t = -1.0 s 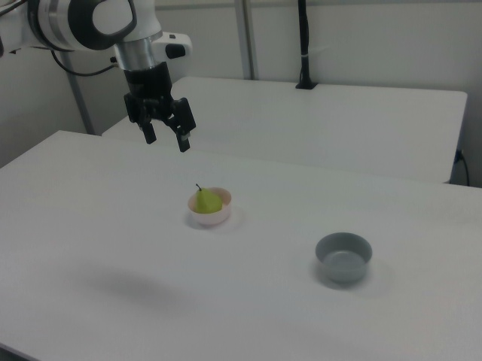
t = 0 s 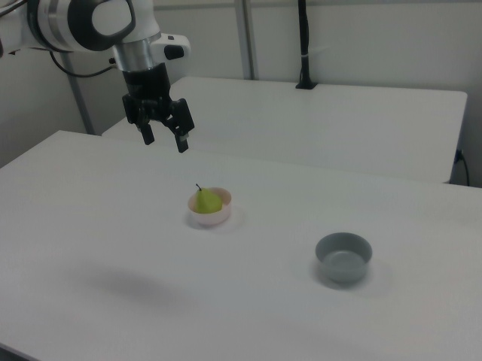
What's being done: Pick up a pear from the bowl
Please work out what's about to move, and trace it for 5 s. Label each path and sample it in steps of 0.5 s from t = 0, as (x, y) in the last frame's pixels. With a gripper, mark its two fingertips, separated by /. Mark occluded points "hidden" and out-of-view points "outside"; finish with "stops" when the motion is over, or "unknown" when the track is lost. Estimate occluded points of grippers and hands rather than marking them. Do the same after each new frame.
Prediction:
green pear: (207, 204) (207, 204) (207, 204) (207, 204) (207, 204) (207, 204) (207, 204) (207, 197) (208, 190) (210, 183) (249, 192)
gripper: (184, 149)/(153, 142) (188, 149)/(156, 144) (199, 155)/(167, 151) (204, 162)/(173, 159) (208, 183)/(179, 180) (213, 196)/(188, 194) (213, 199)/(193, 197) (216, 201)/(197, 199) (216, 199)/(198, 198) (216, 180)/(197, 179) (257, 189)/(237, 188)

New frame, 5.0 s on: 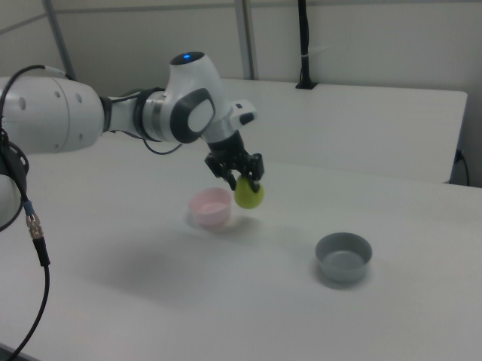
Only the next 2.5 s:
green pear: (249, 192) (258, 200) (268, 209) (273, 214) stops
gripper: (257, 189)/(237, 187) (279, 205)/(258, 205) (285, 204)/(256, 203) (276, 183)/(244, 183) (200, 148)/(170, 146) (158, 139)/(128, 137)

